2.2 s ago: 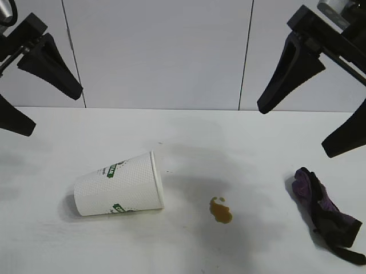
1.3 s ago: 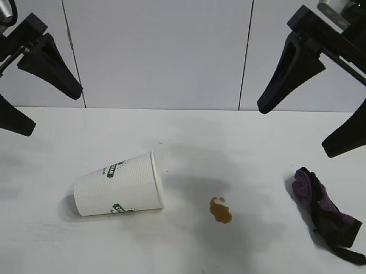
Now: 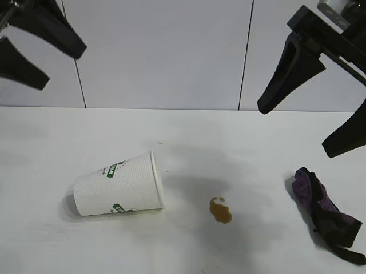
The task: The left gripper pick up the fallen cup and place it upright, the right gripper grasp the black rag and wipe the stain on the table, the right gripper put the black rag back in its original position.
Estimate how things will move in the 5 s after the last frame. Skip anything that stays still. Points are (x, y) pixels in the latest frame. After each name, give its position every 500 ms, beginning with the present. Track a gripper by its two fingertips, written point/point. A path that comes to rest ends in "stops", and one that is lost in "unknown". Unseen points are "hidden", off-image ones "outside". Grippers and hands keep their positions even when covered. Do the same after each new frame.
white paper coffee cup: (120, 186) (120, 186) (120, 186) (120, 186) (120, 186) (120, 186) (120, 186) (120, 185) (120, 184) (121, 172) (130, 118)
left gripper: (46, 84)/(82, 53) (66, 101)/(89, 77) (87, 118)/(96, 100) (102, 131)/(101, 119) (101, 134)/(100, 122) (107, 154)/(107, 138) (128, 187)/(128, 164) (138, 202)/(137, 177) (140, 206)/(139, 181) (144, 195)/(142, 172) (156, 127)/(151, 115)

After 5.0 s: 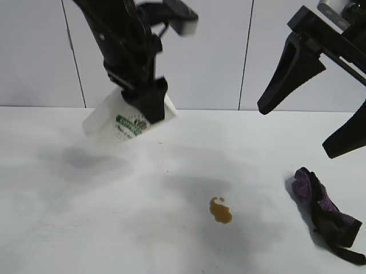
white paper coffee cup: (130, 114) (107, 61) (104, 93) (101, 122) (98, 147) (96, 170) (99, 164) (97, 168) (95, 171) stops
left gripper: (157, 121)/(152, 110) (135, 53)/(123, 42) (127, 85)/(110, 72) (121, 113)/(101, 98) (116, 138)/(98, 120) (112, 163)/(95, 141) (114, 163)/(99, 135) (113, 168)/(99, 133) (110, 174)/(95, 137) (103, 187)/(83, 145) (79, 193)/(58, 147)
right gripper: (261, 109)/(327, 152) (260, 107)/(325, 149) (260, 107)/(325, 149) (260, 107)/(325, 149) (261, 106)/(326, 148) (261, 106)/(326, 148) (261, 105)/(325, 146) stops

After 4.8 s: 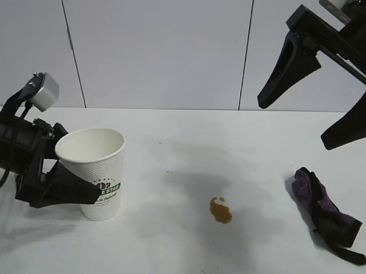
left gripper: (98, 197)/(76, 150) (59, 189)/(38, 145) (20, 180)/(0, 140) outside outside outside outside outside outside outside outside
right gripper: (261, 104)/(324, 144) (261, 104)/(324, 144) (261, 103)/(324, 143) (261, 103)/(324, 143) (261, 104)/(324, 143) (261, 104)/(324, 143) (261, 107)/(325, 144) (266, 112)/(330, 148) (272, 124)/(337, 155) (290, 166)/(348, 179) (296, 191)/(350, 196)

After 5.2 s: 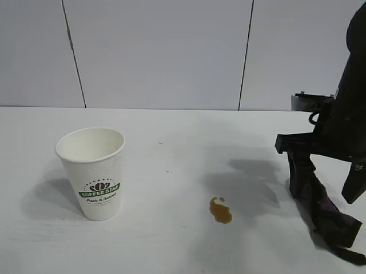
black and purple rag: (326, 213) (326, 212) (313, 206) (297, 199) (240, 188) (209, 215) (234, 220) (239, 218) (243, 216) (257, 215) (276, 215)
right gripper: (295, 196)/(347, 200) (310, 206)/(328, 205) (303, 198)/(312, 197) (288, 188)/(296, 187) (233, 178)/(241, 176) (203, 204)/(211, 204) (230, 215)/(238, 214) (233, 212)/(241, 210) (235, 208)/(244, 207) (238, 205)/(267, 204) (241, 202)/(298, 202)

